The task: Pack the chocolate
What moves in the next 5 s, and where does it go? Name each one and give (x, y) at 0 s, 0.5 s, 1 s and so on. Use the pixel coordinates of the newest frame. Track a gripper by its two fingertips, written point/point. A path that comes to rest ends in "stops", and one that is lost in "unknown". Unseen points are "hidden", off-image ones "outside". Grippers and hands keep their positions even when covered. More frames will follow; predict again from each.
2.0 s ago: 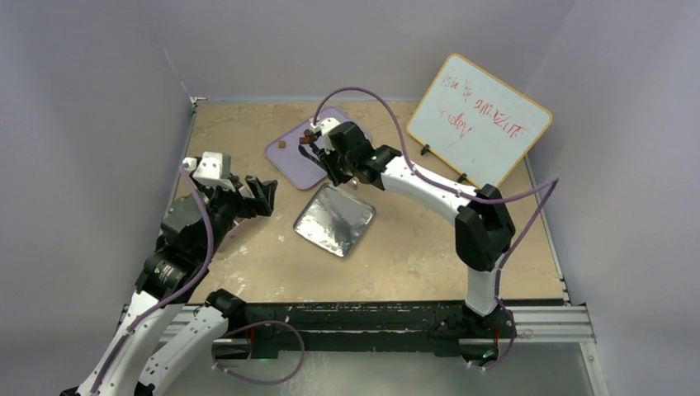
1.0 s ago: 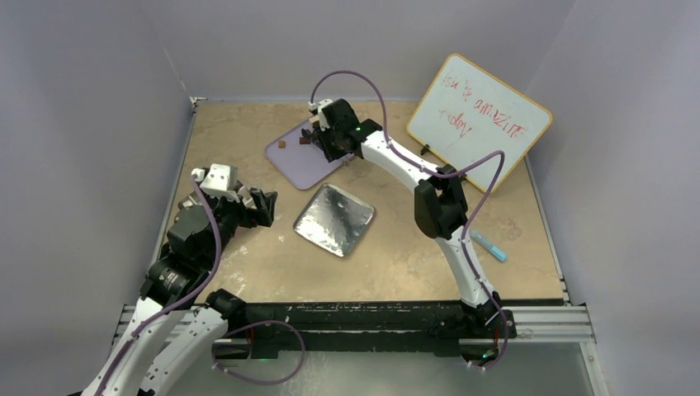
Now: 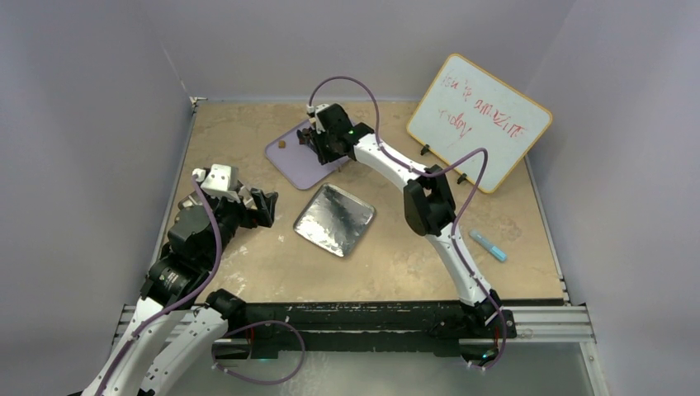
black-tipped metal tongs: (320, 152) (318, 153) (316, 154) (316, 154) (317, 155) (319, 155) (326, 151) (337, 145) stops
robot's right gripper: (320, 160)/(328, 156) (318, 162)/(326, 158) (316, 161)/(325, 156) (317, 163)/(324, 159) (316, 164)/(321, 161) (318, 164)/(325, 159) (332, 161)/(340, 156) (342, 155)/(350, 149) stops

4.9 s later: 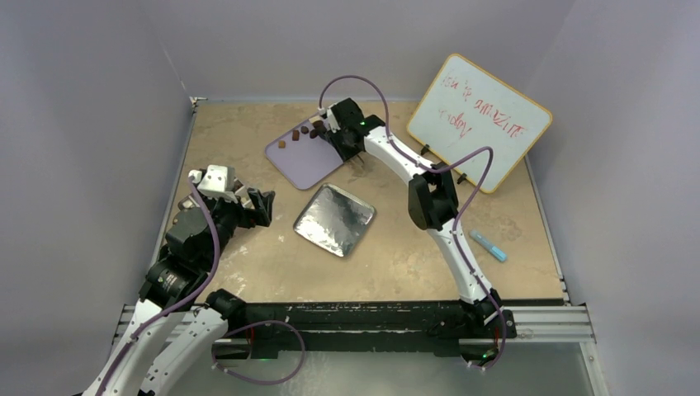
black-tipped metal tongs: (341, 148) (340, 145) (338, 142) (339, 142) (340, 142) (340, 143) (340, 148) (333, 155) (300, 166) (265, 172) (259, 179)
small dark chocolate: (320, 130) (320, 130) (320, 130) (320, 130) (320, 130) (320, 130) (319, 132) (311, 136) (275, 147) (240, 156) (234, 162)
robot's left gripper: (237, 185)/(272, 191) (237, 185)/(272, 191) (236, 185)/(271, 191) (235, 185)/(270, 190) (233, 185)/(268, 190) (233, 185)/(268, 190) (231, 185)/(267, 190) (228, 185)/(264, 189) (211, 182)/(248, 186) (197, 183)/(234, 187) (194, 185)/(232, 190)
robot's right gripper: (345, 157)/(353, 151) (342, 153)/(349, 148) (341, 152)/(348, 146) (342, 152)/(349, 147) (345, 154)/(351, 148) (345, 153)/(350, 149) (345, 157)/(349, 153) (340, 164)/(344, 160) (302, 175)/(306, 171) (277, 184)/(281, 180) (262, 192)/(266, 188)

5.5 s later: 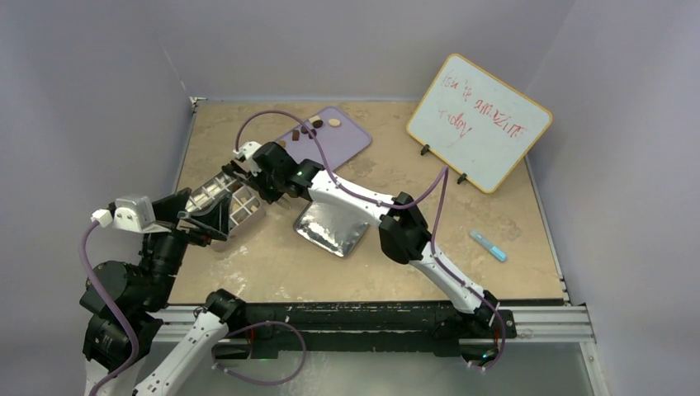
black-tipped metal tongs: (253, 186) (248, 186) (246, 191) (251, 182) (291, 170) (317, 176) (328, 158) (339, 135) (355, 135) stops
robot's left gripper: (190, 186)/(228, 191) (193, 187)/(231, 191) (194, 188)/(231, 192) (197, 188)/(234, 192) (240, 192)/(270, 190) (268, 162)/(297, 156) (264, 172)/(291, 163) (256, 171)/(287, 173) (253, 186)/(284, 191) (249, 185)/(280, 190) (245, 185)/(277, 189)
robot's right gripper: (262, 196)/(266, 191) (258, 197)/(263, 191) (258, 196)/(264, 188) (264, 193)/(270, 185) (301, 177)/(307, 170) (315, 184)/(321, 176) (324, 181)/(329, 175) (340, 142)/(347, 137) (357, 142)/(365, 137) (355, 145)/(363, 139) (354, 146)/(359, 142)

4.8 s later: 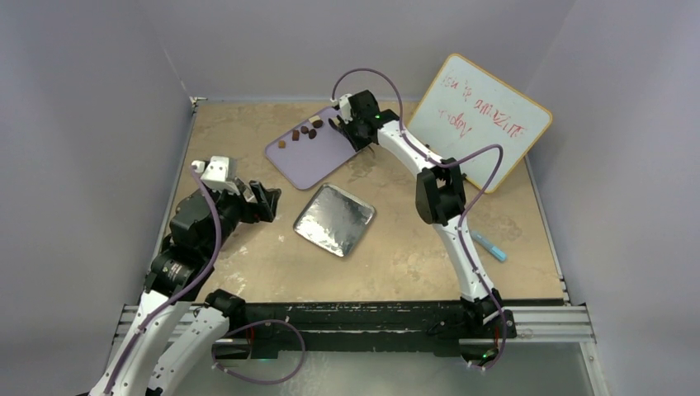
black-tipped metal tongs: (352, 136) (353, 136) (337, 144) (298, 160) (260, 182) (253, 196) (247, 195) (247, 195) (258, 193) (284, 171) (298, 182)
oval white chocolate: (335, 123) (335, 122) (316, 127) (273, 142) (236, 156) hidden hidden hidden hidden hidden hidden
robot's left gripper: (246, 185)/(278, 189) (239, 185)/(272, 188) (231, 186)/(264, 188) (216, 187)/(251, 188) (209, 189)/(243, 190) (208, 189)/(242, 190) (208, 188)/(243, 189) (212, 188)/(246, 191) (214, 188)/(247, 189) (241, 186)/(269, 181) (261, 175)/(288, 166)
robot's right gripper: (354, 146)/(360, 142) (355, 147)/(360, 144) (348, 145)/(353, 142) (296, 175)/(300, 172) (261, 195)/(265, 191) (250, 203)/(254, 199) (248, 206)/(253, 201) (247, 206)/(254, 199) (259, 204)/(264, 197) (290, 185)/(296, 179) (301, 191)/(306, 186)

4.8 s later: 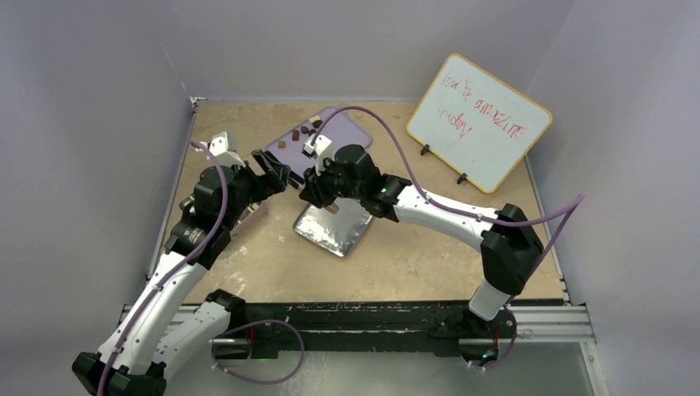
black-tipped metal tongs: (295, 182) (303, 182) (313, 165) (323, 147) (325, 146) (326, 147) (326, 143) (325, 142) (325, 144) (325, 148) (317, 153)
robot's left gripper: (259, 175)/(286, 167) (264, 179)/(290, 168) (268, 182)/(295, 174) (251, 177)/(282, 180) (253, 184)/(283, 190) (251, 184)/(282, 190) stops
robot's right gripper: (301, 194)/(306, 188) (304, 191)/(309, 185) (311, 187)/(316, 181) (323, 153)/(329, 148) (330, 156)/(337, 150) (333, 153)/(340, 147) (331, 148)/(338, 142) (330, 150)/(337, 143) (330, 149)/(337, 144) (330, 156)/(336, 151) (322, 162)/(327, 156)

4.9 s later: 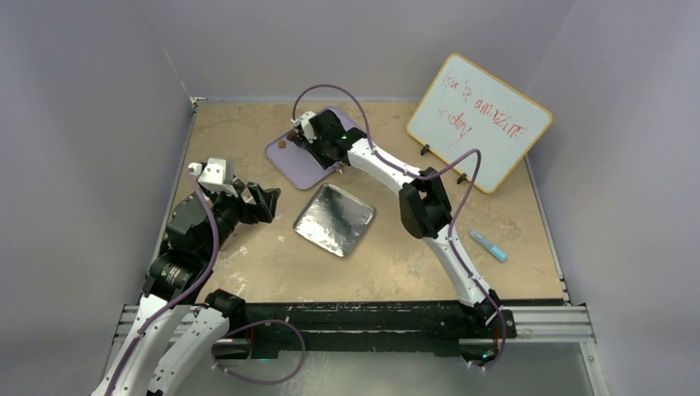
black-tipped metal tongs: (317, 153) (316, 153) (315, 153) (315, 154) (317, 156) (300, 166) (269, 174) (248, 193) (240, 200) (238, 201) (268, 174)
rounded dark chocolate: hidden hidden hidden hidden hidden (275, 148) (243, 156) hidden hidden hidden hidden
robot's left gripper: (246, 183)/(278, 188) (243, 183)/(275, 188) (241, 183)/(273, 187) (239, 183)/(272, 187) (239, 184)/(271, 188) (235, 184)/(268, 188) (230, 184)/(263, 187) (223, 186)/(256, 190) (217, 189)/(250, 194) (218, 191)/(251, 195) (225, 191)/(256, 193)
robot's right gripper: (323, 161)/(328, 156) (321, 162)/(328, 156) (320, 161)/(326, 155) (320, 163)/(326, 157) (322, 165)/(326, 161) (306, 173)/(310, 169) (275, 185)/(279, 181) (244, 205)/(248, 201) (239, 215)/(243, 210) (238, 215)/(244, 208) (262, 189)/(267, 183)

